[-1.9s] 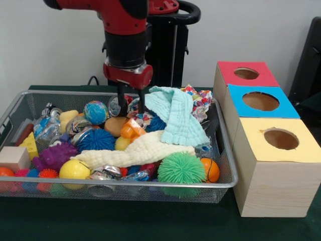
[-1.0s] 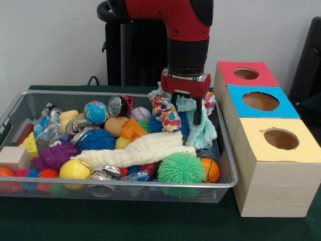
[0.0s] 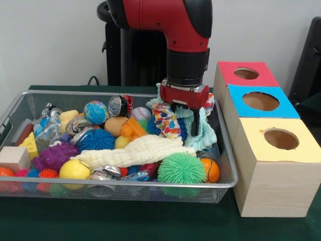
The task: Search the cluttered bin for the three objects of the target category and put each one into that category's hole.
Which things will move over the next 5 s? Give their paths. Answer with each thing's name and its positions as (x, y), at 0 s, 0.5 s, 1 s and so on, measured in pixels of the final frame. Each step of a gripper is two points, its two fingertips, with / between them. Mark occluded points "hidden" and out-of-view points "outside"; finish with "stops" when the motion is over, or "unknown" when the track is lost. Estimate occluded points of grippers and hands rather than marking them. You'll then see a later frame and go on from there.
light blue cloth: (189, 119) (184, 126) (184, 126) (185, 122) (183, 108) (161, 93) (145, 99) (138, 106) (132, 110) (125, 115) (116, 120)
cream cloth: (138, 153) (136, 153) (137, 154) (138, 151) (143, 146) (142, 148) (139, 153) stops
crumpled polka-dot paper: (167, 120) (162, 130) (165, 131) (164, 121) (153, 85) (132, 59) (112, 53) (98, 56) (88, 62) (75, 73) (58, 84)
blue spiky ball: (168, 129) (167, 138) (167, 139) (166, 136) (157, 119) (138, 99) (120, 98) (110, 103) (102, 109) (92, 119) (80, 128)
gripper: (189, 133)/(173, 129) (181, 149)/(166, 146) (176, 150)/(172, 149) (174, 143)/(174, 143) (166, 99)/(166, 99) (142, 76)/(142, 76) (122, 72)/(122, 72) (111, 74)/(111, 74) (104, 80)/(104, 80) (88, 91)/(88, 91) (73, 102)/(73, 102)

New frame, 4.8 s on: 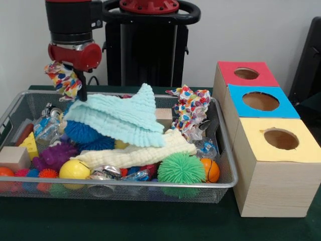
light blue cloth: (119, 118) (112, 122) (106, 126) (106, 129) (111, 135) (113, 136) (116, 135) (122, 134) stops
crumpled polka-dot paper: (64, 80) (51, 89) (40, 98) (42, 114) (49, 144) (47, 145) (52, 141) (68, 131) (56, 139) (52, 143) (52, 143)
blue spiky ball: (83, 125) (74, 132) (67, 139) (68, 145) (67, 146) (66, 146) (72, 142) (82, 141) stops
gripper: (79, 98)/(79, 98) (64, 109)/(64, 109) (56, 115)/(56, 115) (57, 128)/(57, 128) (69, 164)/(66, 163) (73, 164)/(58, 161) (78, 158)/(62, 155) (99, 140)/(81, 137) (126, 110)/(108, 107) (142, 99)/(124, 95) (157, 100)/(141, 96)

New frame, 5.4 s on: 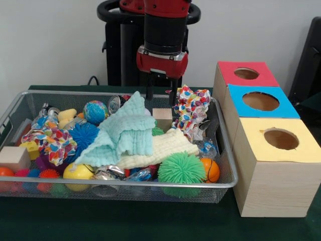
green spiky ball with eyes: (182, 174) (182, 174) (182, 174) (182, 174) (182, 174) (182, 174) (182, 174) (182, 175) (182, 175) (180, 174) (174, 172)
gripper: (163, 102)/(146, 98) (169, 105)/(153, 101) (170, 112)/(153, 107) (164, 113)/(148, 108) (160, 114)/(142, 108) (164, 126)/(146, 121) (177, 150)/(159, 144) (196, 162)/(178, 157) (197, 170)/(179, 165) (197, 165)/(179, 160) (180, 156)/(163, 151)

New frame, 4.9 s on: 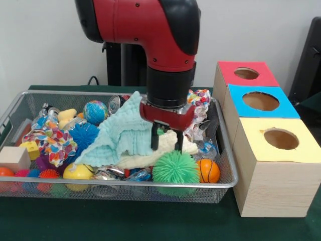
light blue cloth: (120, 134) (118, 134) (119, 136) (121, 137) (122, 138) (118, 133) (110, 127) (98, 128) (91, 132) (94, 131) (100, 128)
cream cloth: (142, 152) (140, 151) (140, 153) (141, 153) (141, 153) (142, 139) (141, 119) (133, 113) (122, 121) (114, 125) (109, 129)
crumpled polka-dot paper: (52, 143) (52, 143) (53, 144) (54, 145) (56, 147) (57, 147) (57, 147) (57, 148) (55, 148) stops
blue spiky ball: (82, 141) (82, 141) (84, 141) (85, 141) (86, 141) (87, 142) (88, 146) (90, 149) (90, 151) hidden hidden
green spiky ball with eyes: (176, 173) (168, 172) (168, 173) (170, 173) (169, 172) (162, 161) (154, 141) (143, 132) (130, 140) (119, 144) (106, 146)
multicolored spiky caterpillar toy: (135, 170) (134, 171) (134, 172) (134, 172) (134, 172) (136, 153) (136, 125) (127, 115) (116, 122) (108, 125) (99, 125)
gripper: (172, 154)/(155, 149) (153, 157)/(137, 152) (156, 172)/(140, 167) (157, 173)/(141, 168) (148, 169)/(148, 169) (146, 141)/(146, 141) (141, 102)/(141, 102) (132, 95)/(132, 95) (117, 106)/(117, 106) (108, 111)/(108, 111) (88, 114)/(88, 114)

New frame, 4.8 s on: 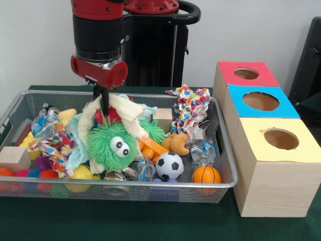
light blue cloth: (98, 129) (104, 126) (104, 128) (106, 128) (107, 127) (106, 126) (108, 124) (112, 126) stops
cream cloth: (110, 127) (107, 132) (110, 136) (112, 135) (113, 134) (112, 134) (107, 130) (108, 131) (107, 131) (103, 129) (102, 129)
crumpled polka-dot paper: (54, 148) (54, 152) (55, 157) (55, 157) (55, 157) (55, 157) (58, 159) (63, 161) (63, 164) (59, 166) (58, 167)
blue spiky ball: hidden hidden hidden hidden (98, 163) (100, 162) (104, 162) stops
green spiky ball with eyes: (112, 146) (97, 146) (82, 143) (79, 138) (76, 135) (72, 137) (67, 139) (71, 140) (68, 146) (60, 149) (59, 149)
multicolored spiky caterpillar toy: (104, 125) (91, 127) (99, 136) (99, 134) (97, 133) (93, 132) (89, 130) (96, 130) (99, 129) (96, 128) (96, 128)
gripper: (98, 112)/(98, 112) (79, 120)/(79, 120) (71, 128)/(71, 128) (70, 136)/(70, 136) (71, 143)/(71, 143) (70, 152)/(68, 152) (72, 157)/(59, 153) (72, 151)/(58, 146) (72, 131)/(56, 126) (77, 119)/(60, 115) (93, 116)/(74, 111)

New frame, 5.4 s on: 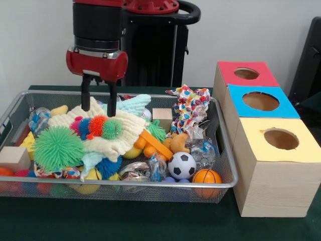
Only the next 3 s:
gripper: (106, 114)/(87, 109) (124, 113)/(105, 109) (146, 116)/(126, 113) (160, 119)/(141, 115) (174, 116)/(155, 112) (189, 116)/(171, 112) (194, 127)/(177, 123)

